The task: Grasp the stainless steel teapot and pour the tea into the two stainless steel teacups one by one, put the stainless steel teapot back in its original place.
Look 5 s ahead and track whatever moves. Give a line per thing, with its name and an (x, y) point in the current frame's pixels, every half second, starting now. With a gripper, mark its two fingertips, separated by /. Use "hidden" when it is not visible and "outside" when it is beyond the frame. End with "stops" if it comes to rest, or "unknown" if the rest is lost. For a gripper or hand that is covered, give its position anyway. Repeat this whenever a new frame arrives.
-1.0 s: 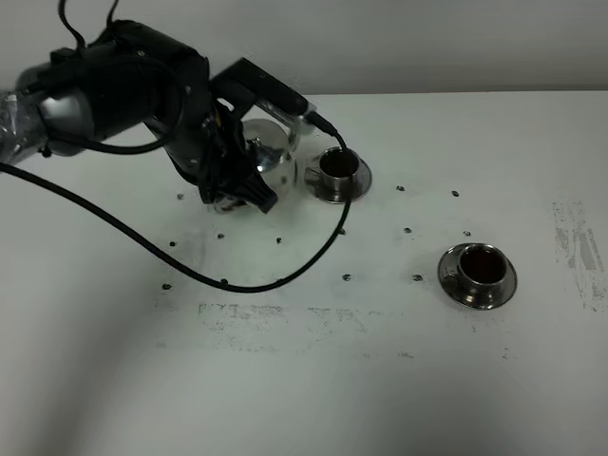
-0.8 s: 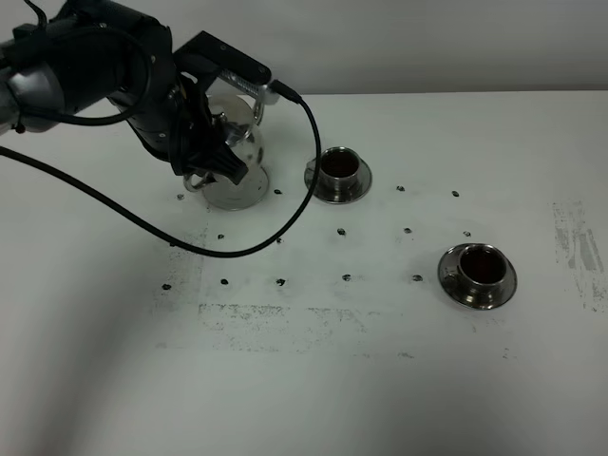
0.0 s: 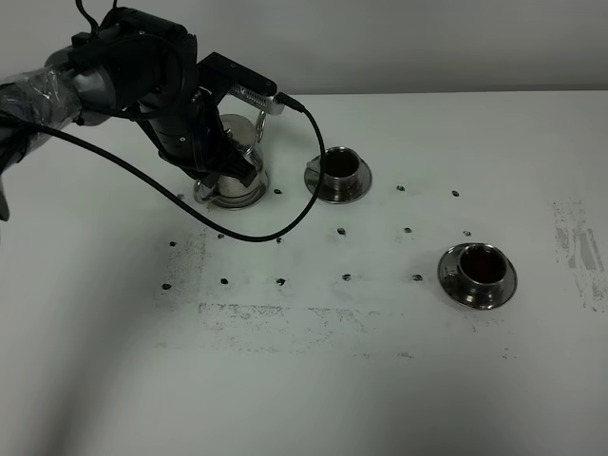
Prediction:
black robot gripper: (203, 182)/(214, 187) (202, 188)/(213, 193) (200, 188)/(214, 195) (197, 181)/(219, 191) (178, 157)/(207, 169) (101, 131)/(139, 138) (29, 125)/(78, 127) outside outside outside outside

